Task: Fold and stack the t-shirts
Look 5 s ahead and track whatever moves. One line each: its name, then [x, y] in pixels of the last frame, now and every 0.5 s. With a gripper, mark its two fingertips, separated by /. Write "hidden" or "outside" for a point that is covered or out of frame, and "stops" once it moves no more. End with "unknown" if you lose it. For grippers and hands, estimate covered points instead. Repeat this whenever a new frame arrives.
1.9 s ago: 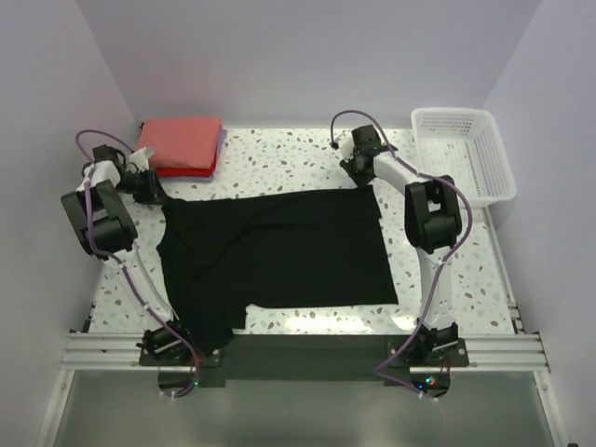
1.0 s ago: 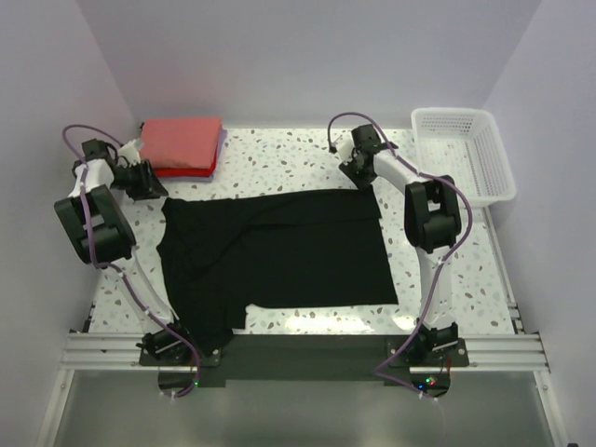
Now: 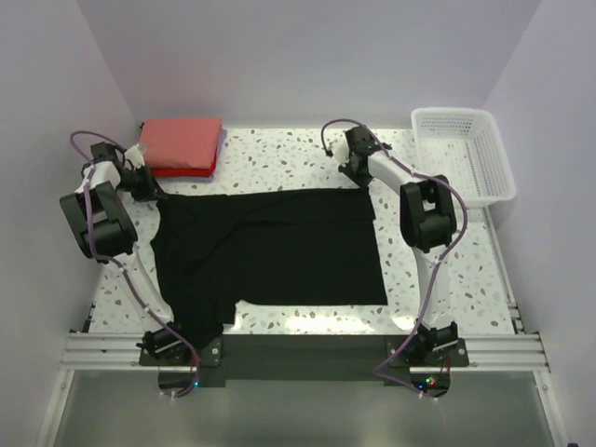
black t-shirt: [260, 252] [257, 252] [256, 251] [254, 249] [252, 249] [252, 249] [255, 248] [264, 246] [277, 245] stops
robot's left gripper: [168, 197]/[168, 197] [167, 194]/[171, 192] [164, 199]/[171, 195] [167, 195]/[167, 195] [159, 189]/[160, 189] [154, 195]/[162, 191] [159, 206]/[165, 204] [170, 228]/[176, 226] [189, 218]/[196, 217] [211, 214]/[220, 215] [228, 208]/[237, 210]
robot's right gripper: [363, 184]/[367, 180] [362, 184]/[367, 178] [347, 194]/[351, 190] [351, 192]/[355, 189] [355, 189]/[359, 184] [348, 192]/[362, 177] [348, 217]/[354, 210] [352, 233]/[357, 227] [371, 228]/[378, 221] [342, 204]/[348, 199] [347, 208]/[353, 204]

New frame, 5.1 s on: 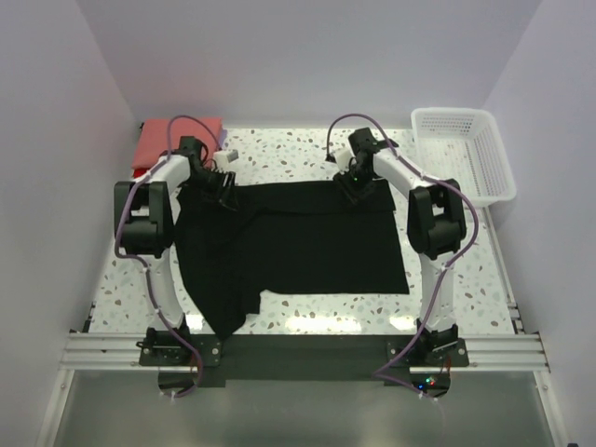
black t-shirt: [280, 245] [282, 245] [282, 245] [283, 245] [296, 241] [308, 237] stops
robot's left gripper: [231, 207]/[240, 209] [244, 211]/[249, 213] [255, 234]/[260, 237] [221, 214]/[227, 216] [208, 214]/[215, 215] [223, 205]/[230, 206] [221, 212]/[231, 223] [229, 281]/[233, 297] [230, 283]/[234, 299] [236, 289]/[238, 304] [233, 297]/[233, 297]
robot's right gripper: [349, 207]/[355, 203] [353, 206]/[359, 202] [355, 207]/[361, 202] [358, 204]/[363, 200] [379, 200]/[384, 196] [388, 193]/[398, 186] [391, 214]/[403, 197] [416, 286]/[419, 274] [417, 277]/[418, 272] [419, 273]/[419, 272] [427, 277]/[430, 266]

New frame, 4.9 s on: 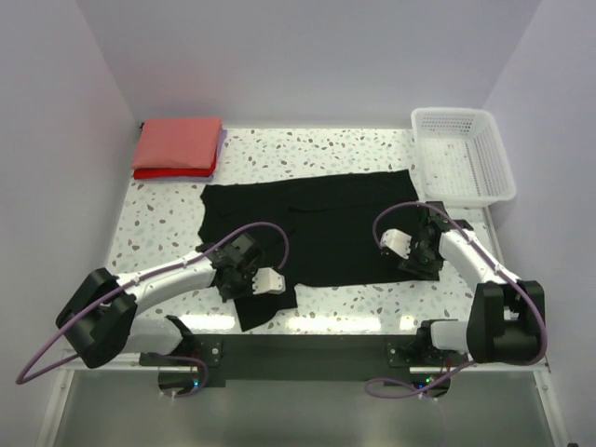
black t-shirt: [308, 237] [303, 240] [300, 243] [299, 243] [298, 244] [298, 250] [301, 238] [301, 231] stops
robot's left gripper: [235, 296]/[235, 296] [223, 300]/[223, 300] [223, 300]/[223, 300] [222, 299]/[222, 299] [219, 280]/[219, 280] [209, 288]/[209, 288] [211, 236]/[211, 236] [217, 215]/[217, 215] [215, 217]/[215, 217] [207, 208]/[212, 216] [191, 242]/[199, 247]
robot's right gripper: [425, 277]/[429, 265] [424, 284]/[425, 277] [423, 292]/[424, 285] [422, 290]/[422, 290] [424, 278]/[424, 278] [427, 286]/[427, 286] [419, 248]/[419, 248] [416, 231]/[416, 231] [411, 227]/[411, 227] [408, 229]/[415, 212] [405, 248]/[419, 239]

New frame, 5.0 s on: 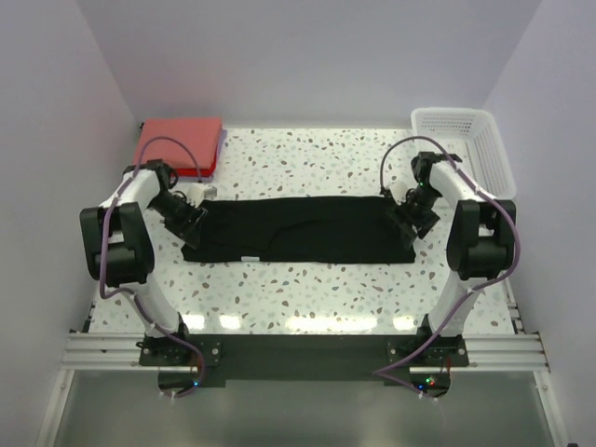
black t-shirt: [300, 230] [300, 230] [300, 230] [300, 230] [300, 230] [304, 232] [304, 233] [304, 233] [304, 232] [305, 236] [305, 242]
robot's left gripper: [191, 242]/[199, 247] [190, 239]/[199, 244] [193, 241]/[201, 245] [199, 244]/[201, 245] [201, 247]/[201, 247] [192, 246]/[192, 246] [197, 248]/[204, 250] [203, 246]/[207, 248] [203, 243]/[203, 243] [196, 256]/[196, 256] [193, 267]/[195, 268]
robot's right gripper: [405, 248]/[419, 239] [408, 251]/[423, 245] [405, 254]/[416, 252] [407, 255]/[410, 255] [409, 254]/[409, 254] [416, 256]/[416, 256] [416, 262]/[416, 262] [415, 260]/[415, 260] [415, 259]/[415, 259] [419, 270]/[419, 270] [415, 279]/[425, 275]

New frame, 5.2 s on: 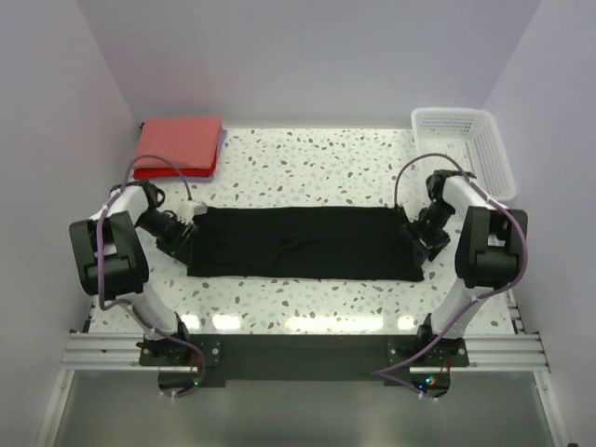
robot's left gripper: [187, 262]/[193, 265] [207, 251]/[214, 256] [210, 260]/[217, 262] [215, 261]/[217, 261] [220, 256]/[220, 256] stops
robot's right gripper: [417, 267]/[428, 261] [394, 254]/[400, 250] [389, 254]/[394, 251] [326, 247]/[331, 240] [267, 269]/[267, 256] [266, 273]/[261, 258] [269, 278]/[265, 267] [270, 267]/[268, 262] [270, 266]/[268, 258] [268, 264]/[267, 262] [269, 266]/[268, 263]

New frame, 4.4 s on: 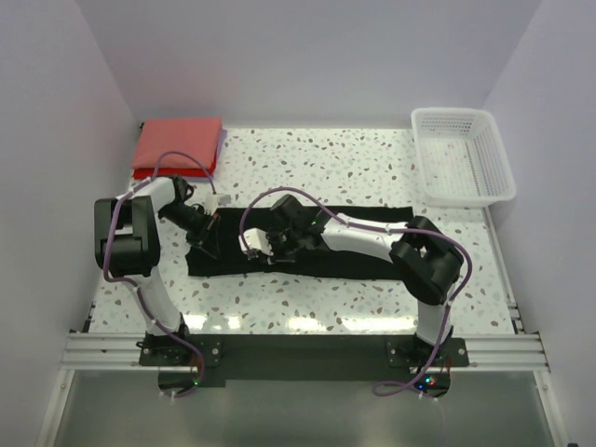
robot's left gripper: [221, 258]/[221, 258] [221, 259]/[221, 259] [221, 259]/[221, 259] [221, 240]/[221, 240] [231, 221]/[231, 221] [237, 208]/[237, 208] [236, 217]/[236, 217] [235, 233]/[235, 233] [229, 249]/[232, 248] [228, 225]/[230, 224] [228, 232]/[229, 232]
robot's right gripper: [268, 264]/[267, 261] [270, 267]/[268, 262] [270, 266]/[270, 266] [268, 246]/[268, 246] [282, 248]/[282, 248] [300, 263]/[300, 261] [270, 238]/[272, 230] [269, 234]/[270, 229] [270, 231]/[271, 229] [255, 218]/[256, 215] [268, 231]/[270, 228]

